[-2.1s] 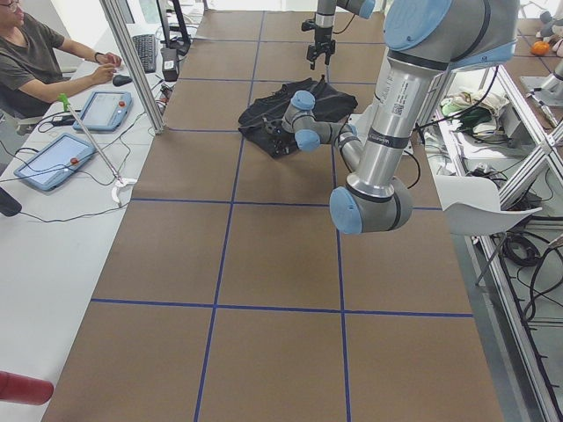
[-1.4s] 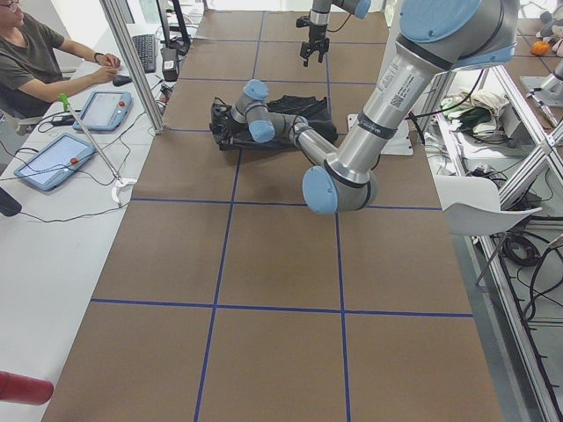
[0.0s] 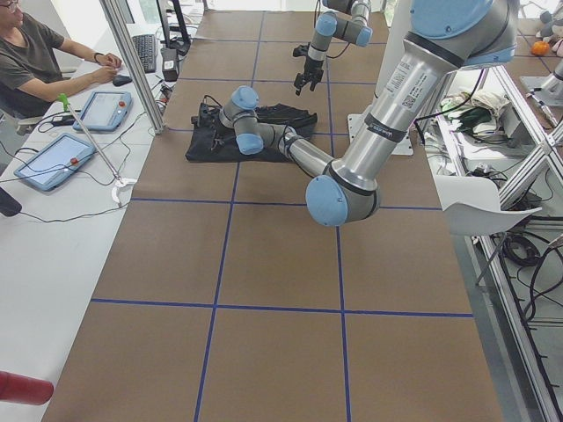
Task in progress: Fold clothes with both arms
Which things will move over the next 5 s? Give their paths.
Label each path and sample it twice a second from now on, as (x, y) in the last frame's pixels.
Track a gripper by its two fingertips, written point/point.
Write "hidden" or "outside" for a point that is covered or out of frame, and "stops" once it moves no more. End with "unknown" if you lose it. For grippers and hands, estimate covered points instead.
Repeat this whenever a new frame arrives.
robot's left gripper: (211, 149)/(212, 130) (212, 150)/(213, 131) (213, 151)/(214, 131) (213, 151)/(214, 131) (214, 151)/(214, 131) (214, 151)/(213, 131) (216, 149)/(214, 129) (221, 147)/(219, 127) stops
robot's right gripper: (297, 96)/(310, 92) (302, 108)/(316, 106) (298, 116)/(312, 115) (297, 118)/(311, 117) (299, 119)/(308, 118) (302, 118)/(302, 118) (301, 113)/(301, 113) (301, 110)/(301, 110) (301, 111)/(305, 110) (298, 111)/(308, 109) (299, 113)/(310, 111)

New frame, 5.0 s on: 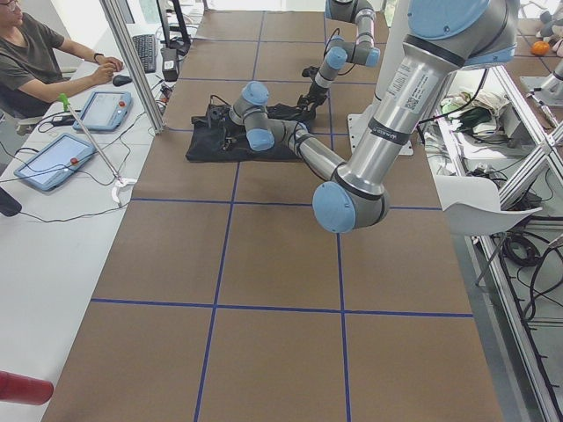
black shirt: (252, 134) (252, 134) (252, 134) (253, 134) (255, 133) (257, 132) (259, 131) (261, 130) stops
robot's left gripper: (222, 148)/(220, 128) (222, 148)/(220, 128) (222, 148)/(220, 128) (226, 150)/(223, 129) (269, 151)/(264, 132) (308, 155)/(302, 140) (311, 154)/(308, 145) (314, 148)/(314, 147) (327, 126)/(326, 125) (312, 103)/(312, 102) (274, 113)/(274, 112)
robot's right gripper: (299, 113)/(310, 111) (298, 114)/(308, 112) (301, 114)/(304, 114) (303, 112)/(303, 112) (306, 105)/(306, 105) (307, 104)/(307, 104) (307, 104)/(307, 104) (307, 103)/(308, 103) (320, 89)/(321, 89) (308, 73)/(308, 73) (274, 85)/(274, 85)

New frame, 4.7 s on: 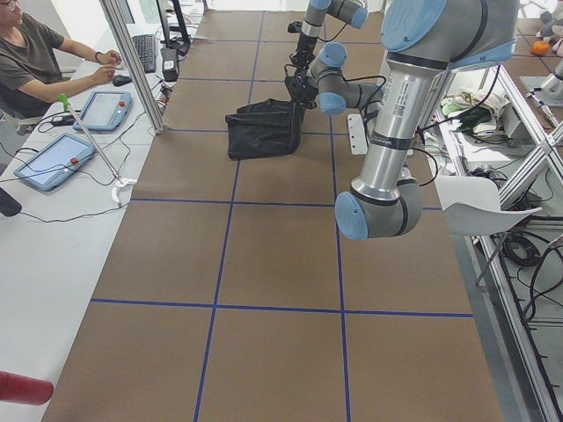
black shirt: (267, 128) (261, 131) (256, 131) (251, 130) stops
robot's left gripper: (297, 104)/(297, 103) (261, 122)/(261, 120) (237, 134)/(237, 133) (215, 148)/(213, 141) (204, 147)/(199, 127) (209, 152)/(210, 132) (211, 191)/(223, 172) (196, 243)/(217, 224) (201, 272)/(223, 250) (215, 288)/(235, 263) (220, 280)/(239, 255)
robot's right gripper: (295, 76)/(295, 76) (262, 88)/(262, 88) (240, 97)/(240, 97) (219, 103)/(224, 102) (206, 96)/(220, 91) (217, 77)/(231, 71) (242, 53)/(249, 44) (262, 26)/(266, 17) (276, 12)/(277, 6) stops

